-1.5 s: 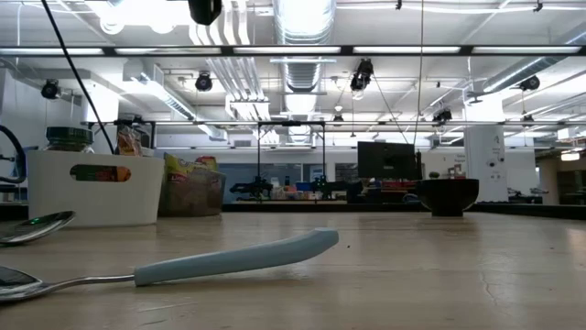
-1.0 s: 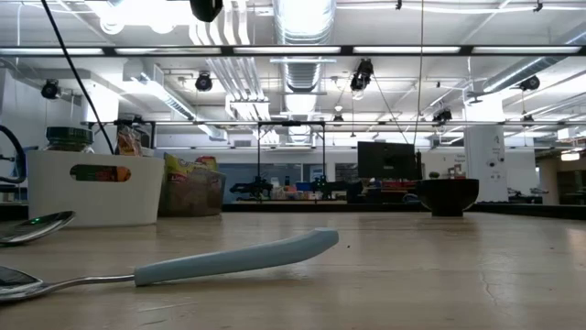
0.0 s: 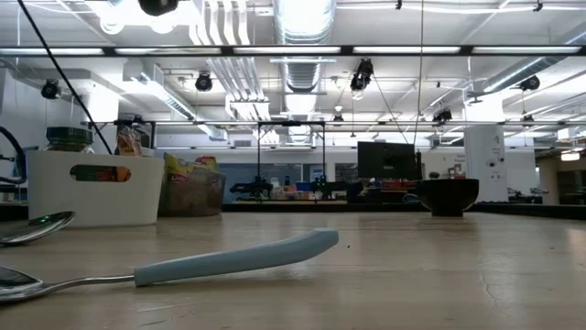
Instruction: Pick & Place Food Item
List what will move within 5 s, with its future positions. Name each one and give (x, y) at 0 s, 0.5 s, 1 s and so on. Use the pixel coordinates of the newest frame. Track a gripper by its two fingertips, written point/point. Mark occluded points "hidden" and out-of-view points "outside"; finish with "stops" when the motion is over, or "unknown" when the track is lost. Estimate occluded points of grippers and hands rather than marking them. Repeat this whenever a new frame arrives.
gold spoon: hidden hidden (20, 66) (13, 88) (6, 110) hidden hidden hidden hidden hidden hidden
robot's left gripper: outside outside outside outside outside outside outside outside outside outside/(5, 76) outside

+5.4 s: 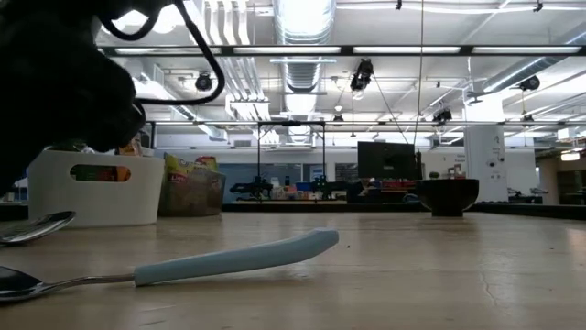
yellow-handled spoon: (29, 230) (29, 230) (50, 236) (61, 237) (71, 238) (78, 238) (78, 238) (77, 238) (81, 201) (76, 124) (53, 85)
robot's left gripper: outside outside outside (128, 127)/(129, 126) (96, 166)/(98, 158) (94, 219)/(78, 216) (93, 247)/(63, 254) (75, 262)/(71, 263) (88, 216)/(88, 216) (125, 120)/(125, 120) (30, 75)/(30, 75)

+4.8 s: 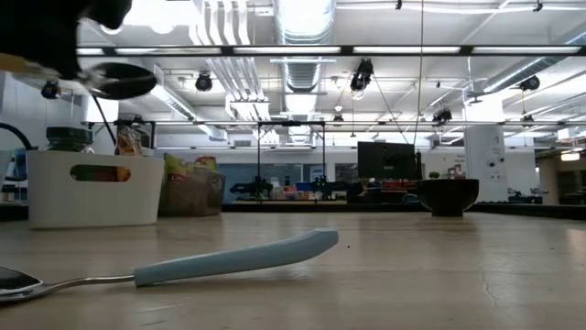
yellow-handled spoon: (62, 73) (40, 103) (17, 132) (10, 131) (9, 134) (7, 152) (5, 172) hidden hidden hidden hidden
clear plastic bin: (4, 174) (4, 174) (4, 174) (4, 177) (5, 178) (7, 183) (10, 189) stops
robot's left gripper: (77, 82)/(77, 82) outside outside outside outside outside outside outside outside (135, 59)/(129, 14) (250, 97)/(256, 44)

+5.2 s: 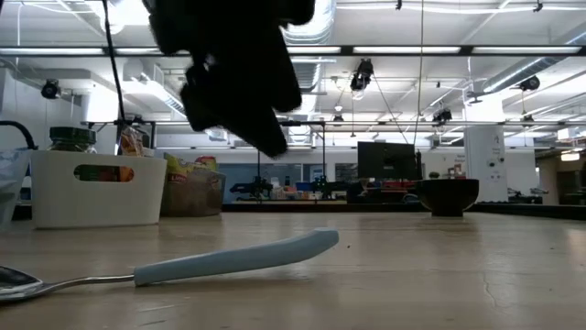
blue-handled spoon: (165, 269) (165, 269) (165, 269) (175, 262) (181, 261) (163, 264) (165, 265) (165, 264) (163, 267) (156, 272) (148, 278)
robot's left gripper: (280, 143)/(291, 98) (298, 226)/(314, 216) (278, 232)/(279, 229) (266, 274)/(263, 282) (268, 270)/(267, 271) (204, 132)/(203, 132) (108, 192)/(12, 189) (114, 243)/outside (134, 256)/(45, 277) outside (52, 310)/(51, 310)

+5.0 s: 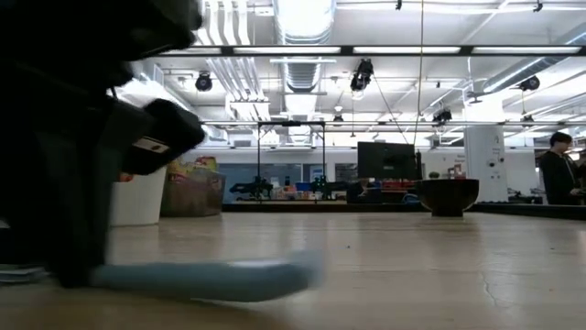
blue-handled spoon: (148, 278) (92, 227) (69, 169) hidden hidden hidden hidden hidden hidden hidden hidden
robot's left gripper: (52, 310)/(51, 310) (39, 219)/(39, 219) (34, 172)/(33, 172) outside outside outside outside outside outside outside outside

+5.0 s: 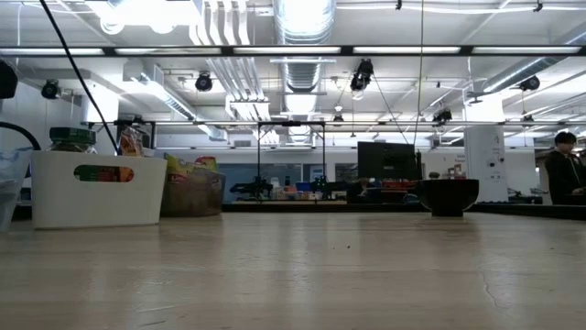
robot's left gripper: outside outside outside outside outside (172, 10)/outside (156, 36)/(152, 9) (142, 70)/(135, 45) (140, 108)/(131, 86) (141, 115)/(131, 96) (141, 116)/(131, 97)
robot's right gripper: outside outside outside outside outside outside outside outside outside/(482, 3) (511, 17)/(473, 46) (508, 29)/(471, 53)

